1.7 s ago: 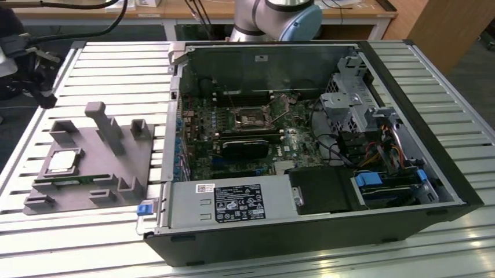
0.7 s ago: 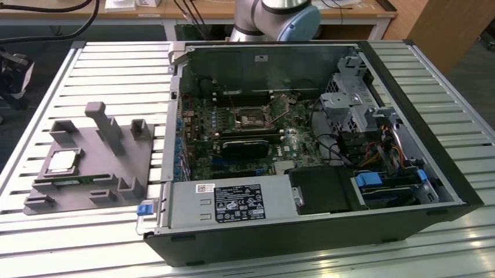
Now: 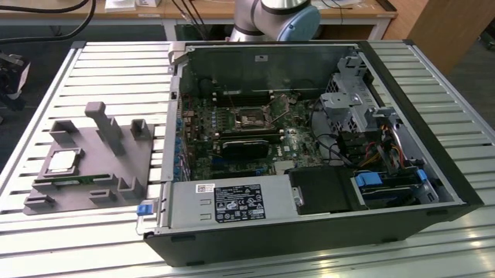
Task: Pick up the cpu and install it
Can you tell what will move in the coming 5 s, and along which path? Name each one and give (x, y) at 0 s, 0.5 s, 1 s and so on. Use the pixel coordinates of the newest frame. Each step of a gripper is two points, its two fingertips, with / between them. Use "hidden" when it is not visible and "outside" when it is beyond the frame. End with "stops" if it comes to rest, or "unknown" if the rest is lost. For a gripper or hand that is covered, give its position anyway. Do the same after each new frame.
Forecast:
gripper: (30, 132)/(30, 132) (31, 133)/(30, 133) (33, 135)/(33, 135) (36, 138)/(35, 139) (38, 142)/(37, 142) (46, 145)/(35, 145) (53, 148)/(32, 149) (59, 150)/(29, 151) (65, 149)/(23, 151) (68, 151)/(22, 153) (70, 154)/(24, 155)

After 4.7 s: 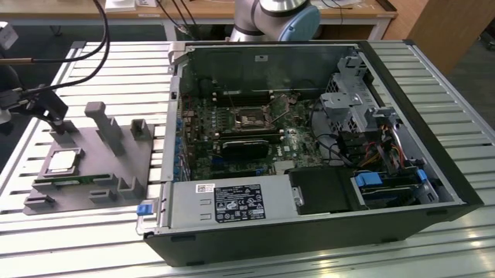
gripper: (69, 152)/(23, 154) (71, 155)/(26, 157) (74, 157)/(28, 159) (76, 159)/(31, 163) (78, 161)/(33, 165) (80, 164)/(36, 168) (81, 167)/(41, 171) (83, 170)/(44, 173) (84, 172)/(49, 175) (82, 174)/(54, 177) (83, 175)/(55, 177)

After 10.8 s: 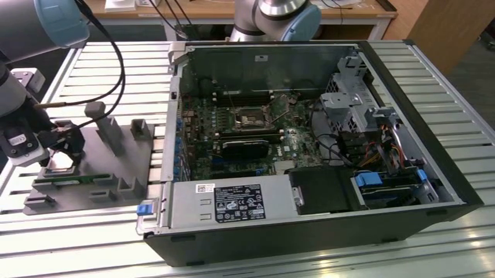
silver square CPU: (63, 161) (63, 161) (62, 160) (62, 160) (57, 155) (53, 150) (48, 145) (42, 139) (34, 131) (26, 124) (18, 115)
gripper: (85, 177)/(57, 180) (84, 178)/(59, 180) (83, 178)/(61, 180) (82, 178)/(60, 180) (80, 175)/(58, 178) (76, 172)/(54, 174) (71, 167)/(48, 169) (65, 161)/(41, 163) (59, 154)/(34, 157) (52, 147)/(26, 150) (45, 140)/(17, 142)

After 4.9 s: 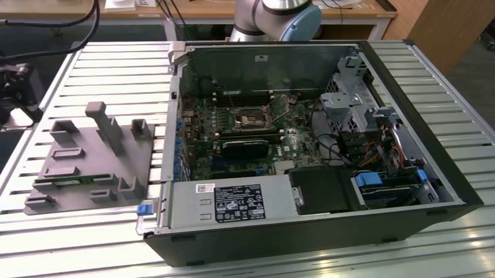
silver square CPU: (20, 117) (10, 108) (2, 97) (0, 90) hidden hidden (4, 79) (14, 78) (25, 77) (40, 76) (58, 75)
gripper: (46, 142)/(19, 144) (38, 134)/(10, 136) (30, 125)/(0, 127) (20, 116)/outside (15, 108)/outside (20, 108)/outside (25, 108)/outside (38, 107)/(6, 109) (54, 105)/(23, 107) (70, 104)/(39, 107) (86, 103)/(56, 105)

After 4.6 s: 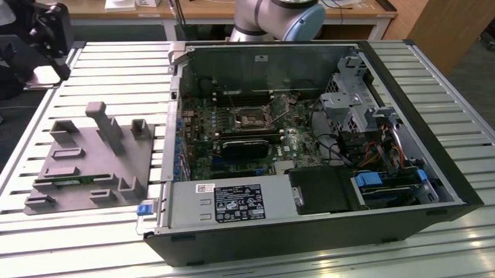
silver square CPU: (43, 76) (62, 75) (77, 75) (90, 74) (100, 73) (110, 72) (119, 71) (129, 70) (136, 67) (142, 65) (146, 63)
gripper: (73, 104)/(43, 106) (89, 103)/(59, 105) (103, 102)/(73, 104) (114, 101)/(85, 103) (125, 99)/(96, 101) (134, 98)/(105, 100) (141, 96)/(113, 98) (149, 93)/(121, 95) (155, 90)/(127, 92) (160, 87)/(133, 89) (164, 86)/(137, 87)

